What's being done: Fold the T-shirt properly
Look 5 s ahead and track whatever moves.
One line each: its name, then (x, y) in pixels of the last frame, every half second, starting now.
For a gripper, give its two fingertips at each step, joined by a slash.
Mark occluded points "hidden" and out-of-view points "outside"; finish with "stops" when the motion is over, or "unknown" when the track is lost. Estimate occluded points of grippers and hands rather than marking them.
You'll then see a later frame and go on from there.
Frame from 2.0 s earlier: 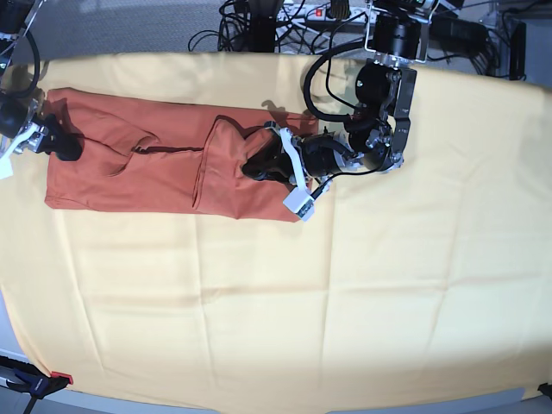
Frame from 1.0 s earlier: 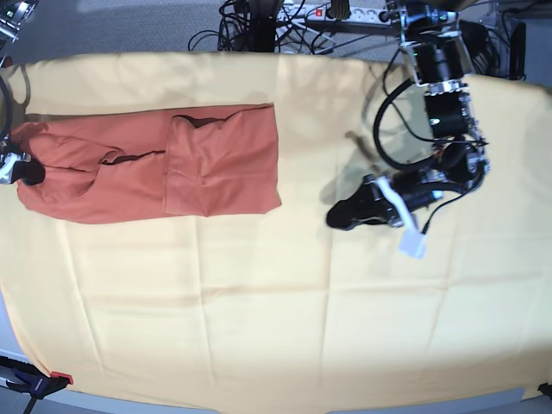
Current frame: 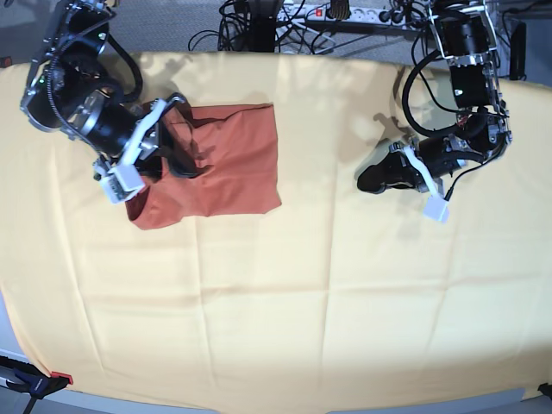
rust-red T-shirt: (205, 164) (213, 164) (216, 165) (216, 164) (216, 163) (216, 162) (216, 164) (223, 166) stops
robot's right gripper: (199, 175)/(196, 178) (269, 164)/(255, 178) (315, 170)/(291, 205) (271, 159)/(249, 190) (252, 163)/(237, 184) (252, 153)/(247, 160) (280, 192)/(278, 194) (309, 228)/(307, 230) (315, 268)/(291, 291) (324, 191)/(308, 216) (294, 207)/(293, 209)

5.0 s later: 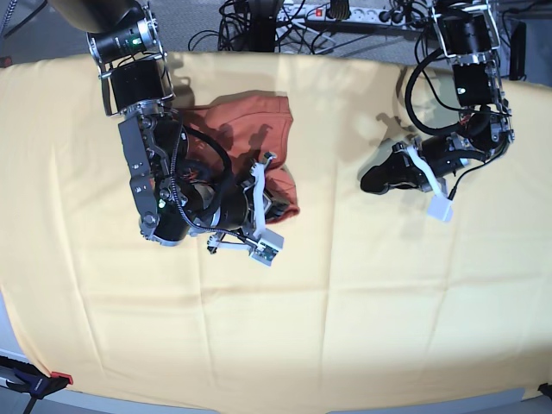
rust-red T-shirt: (223, 164) (224, 165) (224, 165) (224, 165) (227, 162) (222, 167) (219, 181) (219, 184) (219, 178) (220, 171) (220, 171)
robot's left gripper: (365, 188)/(365, 188) (365, 188)/(364, 188) (369, 207)/(368, 207) (263, 114)/(262, 113) (252, 94)/(252, 94) (252, 121)/(252, 120) (272, 189)/(272, 189) (309, 235)/(309, 234) (330, 258)/(329, 257) (330, 236)/(330, 235) (337, 212)/(337, 212)
robot's right gripper: (294, 207)/(293, 209) (327, 222)/(308, 248) (278, 294)/(277, 295) (191, 247)/(190, 248) (221, 215)/(220, 216) (194, 199)/(193, 200) (188, 167)/(188, 168) (147, 168)/(146, 169) (168, 140)/(167, 141) (174, 126)/(173, 127) (143, 236)/(143, 237)

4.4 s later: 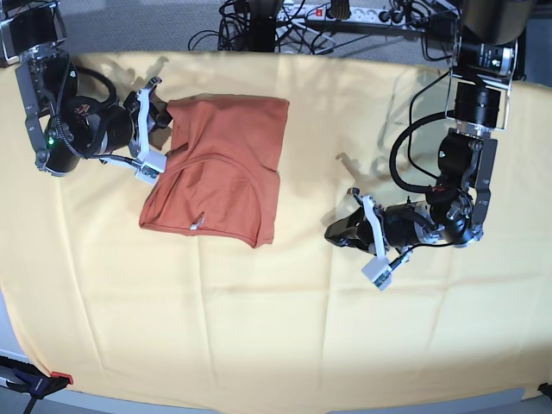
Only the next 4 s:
robot's left gripper: (330, 236)/(329, 236) (333, 212)/(333, 212) (342, 163)/(342, 163) (386, 95)/(386, 95) outside outside outside outside outside
robot's right gripper: (178, 115)/(177, 116) (143, 221)/(142, 222) (130, 212)/(129, 213) (76, 138)/(75, 139) (108, 12)/(107, 12) outside outside (180, 4)/(179, 4) outside

